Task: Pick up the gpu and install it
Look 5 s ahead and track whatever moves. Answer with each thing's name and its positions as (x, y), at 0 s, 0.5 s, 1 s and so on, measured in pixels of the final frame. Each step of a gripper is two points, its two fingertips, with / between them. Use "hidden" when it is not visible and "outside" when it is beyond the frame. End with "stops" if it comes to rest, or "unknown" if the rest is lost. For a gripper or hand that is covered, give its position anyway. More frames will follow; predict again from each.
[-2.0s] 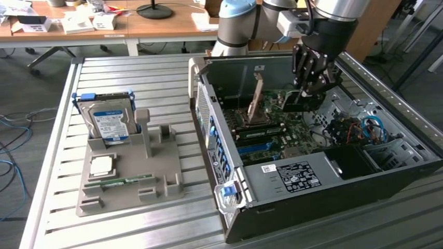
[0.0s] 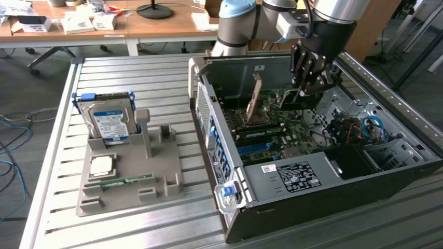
graphics card with metal bracket: (283, 102) (283, 103) (282, 104) (282, 105) (282, 106) (282, 106) (281, 106) (280, 106) (279, 107) stops
black robot gripper: (299, 102)/(297, 97) (298, 102)/(296, 98) (298, 103)/(296, 98) (297, 104)/(295, 99) (297, 104)/(295, 99) (297, 104)/(295, 100) (297, 105)/(295, 100) (295, 105)/(293, 100) (294, 106)/(292, 101) stops

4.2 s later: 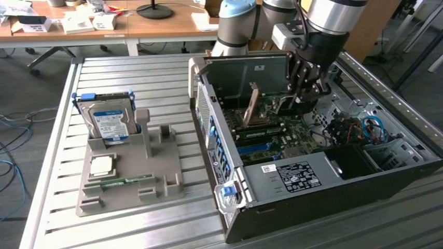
graphics card with metal bracket: (278, 108) (278, 109) (277, 110) (277, 111) (276, 112) (276, 113) (275, 114) (275, 115) stops
black robot gripper: (293, 107)/(291, 102) (293, 108)/(291, 103) (293, 109)/(290, 104) (292, 110)/(290, 105) (291, 111)/(289, 107) (291, 112)/(289, 108) (290, 113)/(288, 108) (290, 114)/(288, 109) stops

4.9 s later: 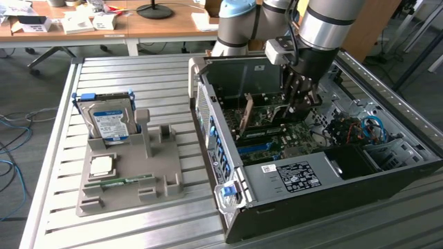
black robot gripper: (287, 116)/(285, 111) (286, 116)/(284, 112) (285, 117)/(283, 112) (284, 118)/(282, 113) (284, 119)/(282, 114) (283, 120)/(281, 115) (283, 121)/(281, 116) stops

